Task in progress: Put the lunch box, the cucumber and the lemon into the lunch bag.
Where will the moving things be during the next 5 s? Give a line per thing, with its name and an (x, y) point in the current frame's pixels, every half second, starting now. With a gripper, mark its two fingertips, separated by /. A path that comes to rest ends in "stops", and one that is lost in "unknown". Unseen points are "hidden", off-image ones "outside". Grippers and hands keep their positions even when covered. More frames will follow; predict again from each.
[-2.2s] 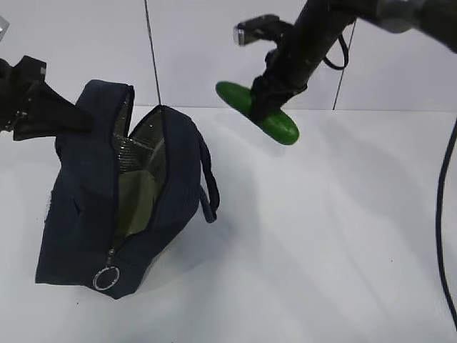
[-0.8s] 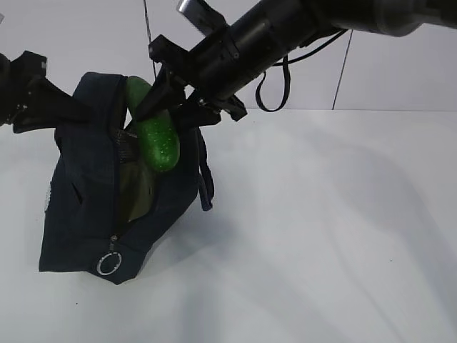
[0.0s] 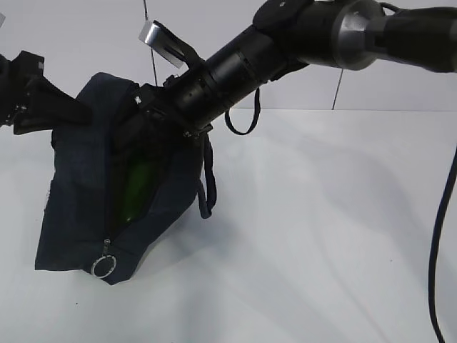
navy lunch bag: (118, 180) (118, 180) (117, 180) (116, 180) (139, 157) (168, 158) (210, 176) (216, 184) (218, 187) (218, 186) (233, 185)
green cucumber: (137, 179) (148, 181) (149, 181) (145, 179) hidden (187, 163) (219, 197) hidden hidden hidden hidden
pale green lunch box: hidden (123, 196) (122, 196) (121, 195) hidden hidden (220, 191) (223, 195) (223, 196) (220, 195) (236, 194)
yellow lemon: hidden hidden hidden hidden (140, 195) (161, 199) (196, 215) hidden hidden hidden hidden
robot's left gripper: (95, 118)/(96, 118) (94, 117)/(94, 117) (94, 117)/(94, 117) (93, 118)/(94, 118) (95, 121)/(95, 121) (130, 126)/(130, 126) (170, 128)/(171, 128) (184, 150)/(185, 149) (178, 141)/(178, 140) (180, 142)/(186, 140) (158, 108)/(184, 103)
robot's right gripper: (93, 159)/(124, 164) (165, 123)/(196, 115) (179, 155)/(207, 160) (168, 165)/(169, 166) (163, 117)/(164, 117) (199, 119)/(201, 119) (244, 151)/(245, 151) (262, 150)/(263, 150) (246, 150)/(247, 150) (235, 151)/(247, 147) (238, 152)/(255, 148)

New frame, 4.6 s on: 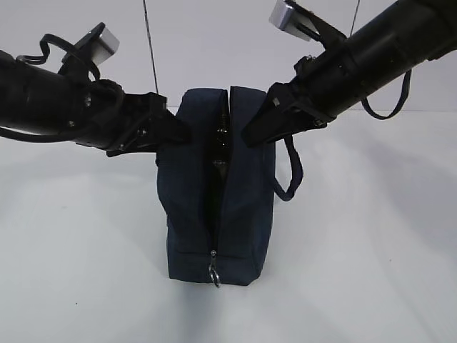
navy lunch bag: (218, 186) (239, 185) (239, 186) (228, 188) (228, 188) (228, 187) (226, 188) (233, 186) stops
pale green lunch box: (219, 194) (243, 193) (242, 194) hidden hidden hidden hidden hidden hidden hidden hidden
robot's left gripper: (176, 143)/(194, 137) (153, 101)/(178, 100) (160, 133)/(177, 149) (172, 156)/(186, 177) (182, 176)/(195, 195) (173, 197)/(189, 214) (189, 205)/(197, 212) (200, 208)/(201, 209) stops
robot's right gripper: (233, 147)/(249, 143) (242, 139)/(260, 135) (277, 112)/(298, 107) (299, 182)/(323, 180) (303, 248)/(325, 242) (294, 269)/(315, 262) (284, 278)/(305, 272) (250, 326)/(267, 317) (219, 309)/(233, 301) (216, 320)/(230, 312) (207, 288)/(221, 279)

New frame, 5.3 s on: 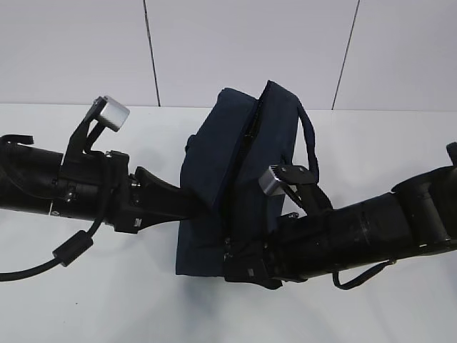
robot's right gripper: (213, 285)/(224, 278) (216, 291)/(216, 291) (204, 281)/(215, 276) (205, 278)/(207, 278) (196, 281)/(197, 281) (197, 283)/(198, 282) (195, 282)/(199, 280) (195, 281)/(198, 280) (195, 282)/(196, 281) (198, 293)/(199, 292) (210, 266)/(210, 265)

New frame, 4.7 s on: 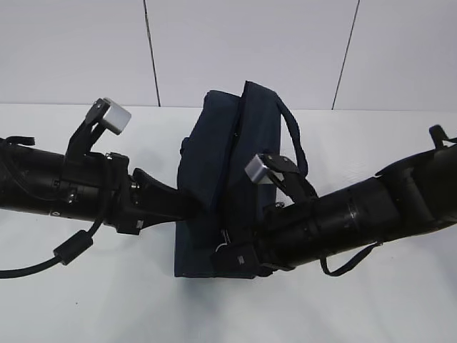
robot's left gripper: (198, 211)/(199, 211) (197, 207)/(197, 207) (197, 206)/(197, 206) (196, 208)/(197, 208) (196, 206)/(197, 207) (197, 202)/(197, 203) (196, 200)/(197, 200) (193, 197)/(200, 202) (196, 200)/(197, 200) stops
robot's right gripper: (203, 278)/(204, 278) (213, 276)/(213, 276) (217, 287)/(218, 286) (228, 297)/(228, 296) (229, 267)/(230, 266) (219, 248)/(220, 247) (212, 233)/(213, 233) (212, 235)/(212, 234) (211, 233)/(211, 232) (199, 192)/(200, 192) (214, 155)/(215, 155)

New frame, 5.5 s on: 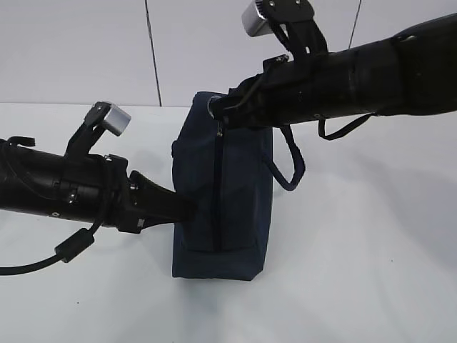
navy lunch bag: (223, 186) (223, 189) (224, 186) (215, 183) (206, 183) (205, 184) (205, 182) (208, 183) stops
robot's left gripper: (195, 213)/(196, 213) (193, 224)/(194, 224) (191, 226)/(192, 227) (174, 212)/(174, 213) (130, 176)/(131, 176) (128, 176)/(129, 176) (133, 166)/(134, 166) (123, 149)/(143, 149) (72, 143)/(91, 161) (9, 140)/(30, 166) outside
robot's right gripper: (205, 117)/(206, 116) (216, 77)/(217, 77) (213, 73)/(214, 73) (244, 89)/(245, 89) (267, 138)/(268, 138) (280, 163)/(280, 163) (283, 142)/(288, 139) (288, 90)/(298, 86) (311, 48)/(326, 45) outside (373, 84)/(392, 73)

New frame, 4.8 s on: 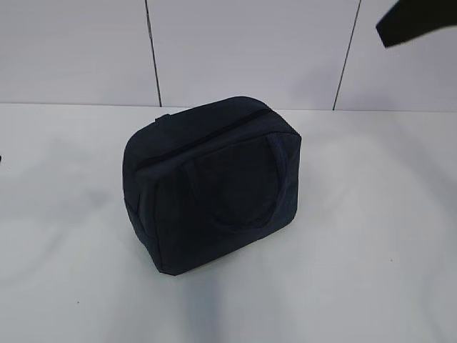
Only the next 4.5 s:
robot's right gripper: (366, 31)/(385, 22) (408, 114)/(427, 98) (452, 201)/outside outside outside stops

